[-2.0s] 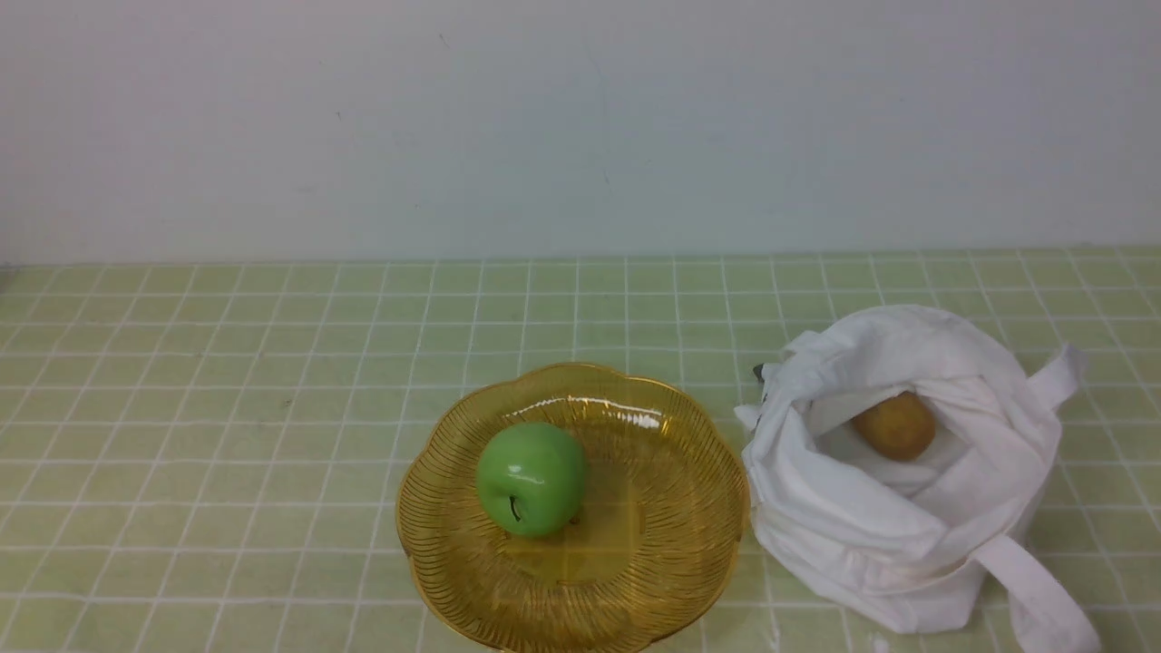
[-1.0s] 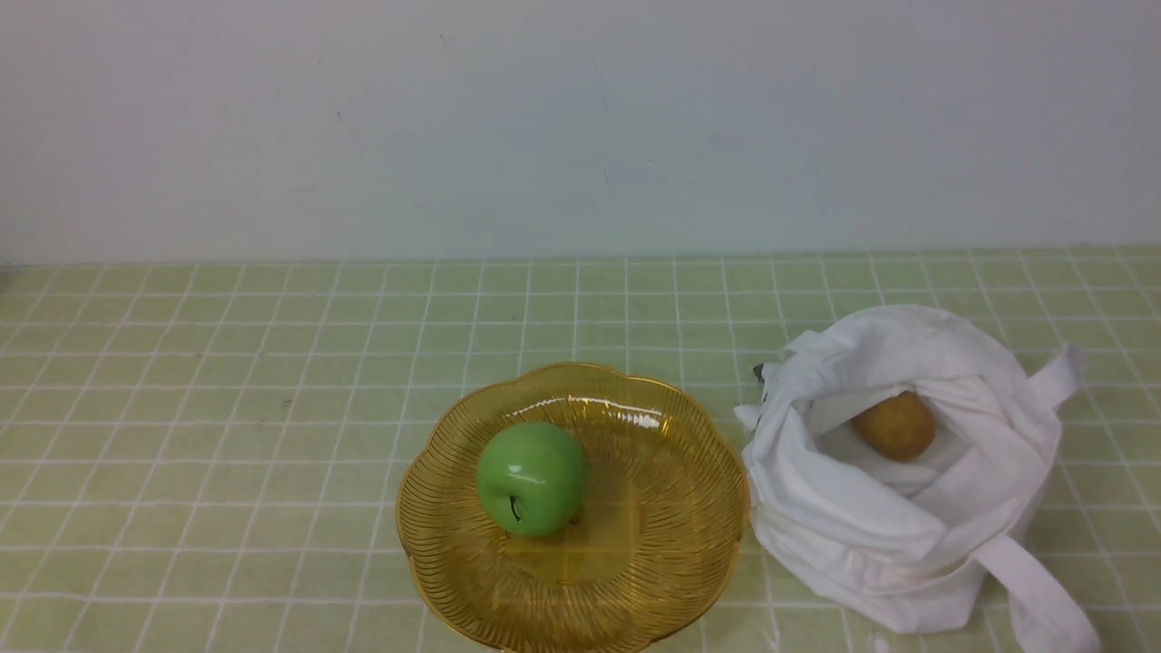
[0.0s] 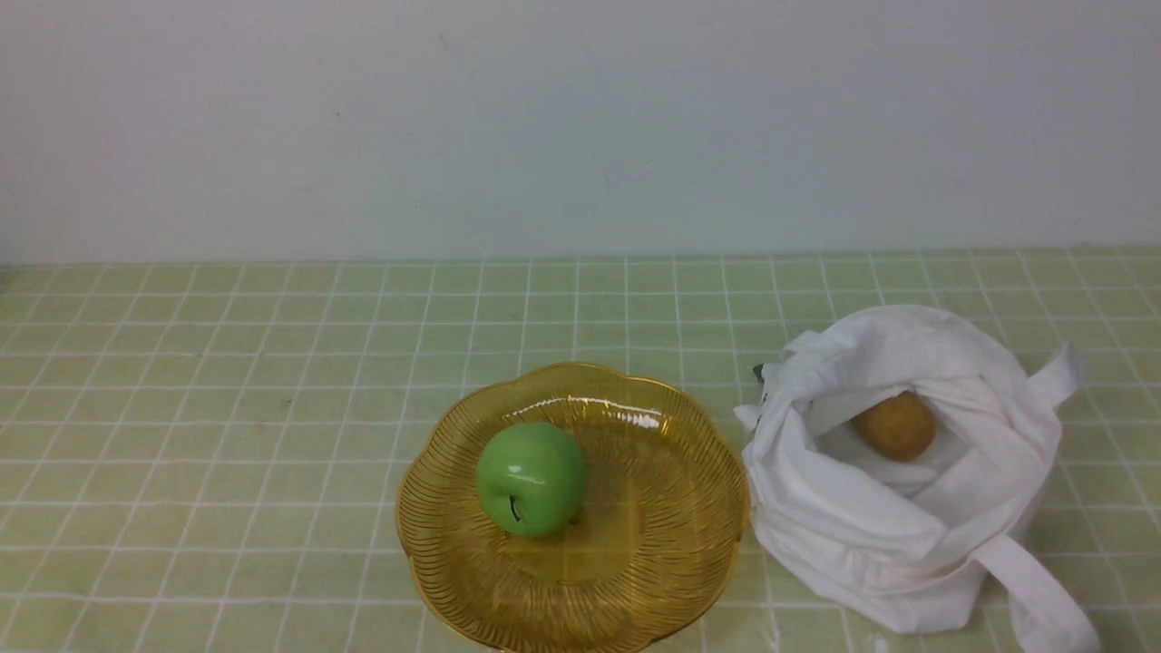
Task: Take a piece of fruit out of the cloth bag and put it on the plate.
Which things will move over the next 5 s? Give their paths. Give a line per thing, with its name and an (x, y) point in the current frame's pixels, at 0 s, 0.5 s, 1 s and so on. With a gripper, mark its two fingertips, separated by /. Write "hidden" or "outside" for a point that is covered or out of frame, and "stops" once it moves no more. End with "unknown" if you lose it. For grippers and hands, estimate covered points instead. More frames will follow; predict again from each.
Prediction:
brown pear-like fruit: (894, 424) (894, 424) (894, 424) (894, 424) (894, 424) (894, 424) (889, 428) (921, 436) (952, 464) (958, 444) (877, 398)
white cloth bag: (905, 470) (905, 470) (905, 470) (905, 470) (905, 470) (905, 470) (905, 470) (923, 479) (931, 486) stops
robot's right gripper: outside outside outside (1045, 537)/(1056, 538) (908, 420)/(972, 408) (864, 447)/(937, 437) (859, 451)/(929, 436) (901, 465)/(952, 452) (947, 498)/(1004, 487) (970, 487)/(1031, 475) (810, 426)/(864, 413)

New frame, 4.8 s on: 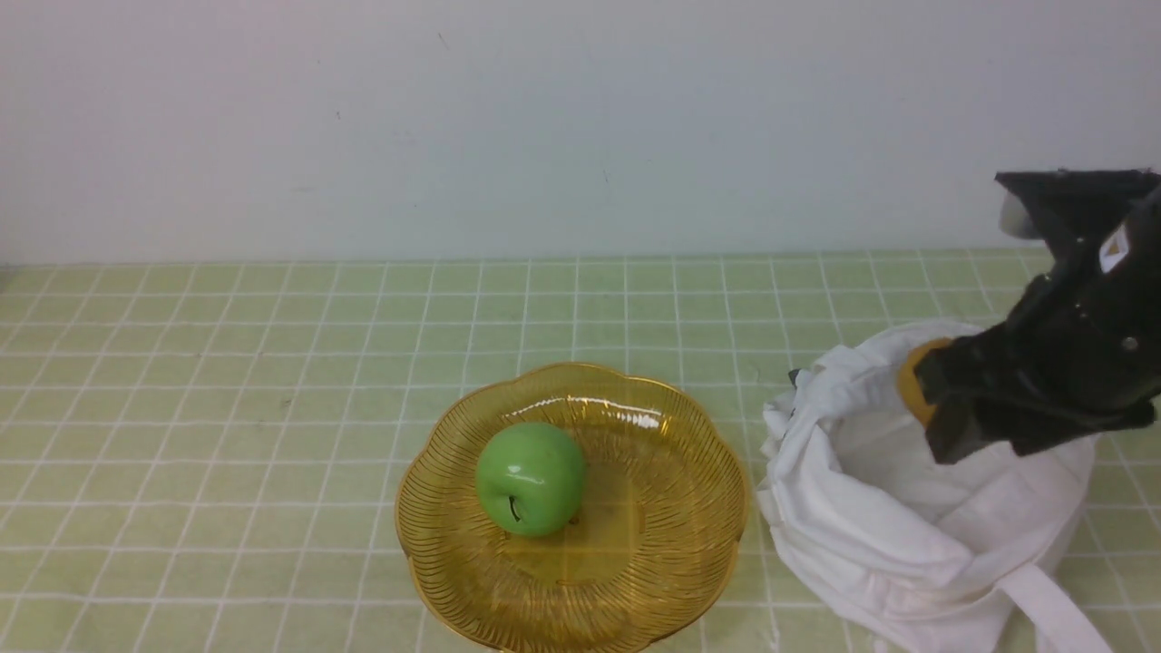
brown pear-like fruit: (936, 383) (759, 430) (634, 468) (649, 480) (664, 493) (675, 502) stops
robot's right gripper: (947, 449)/(1011, 441) (658, 476)/(704, 451) (633, 523)/(693, 482) (639, 527)/(698, 478) (743, 355)/(745, 354) outside outside outside outside outside outside

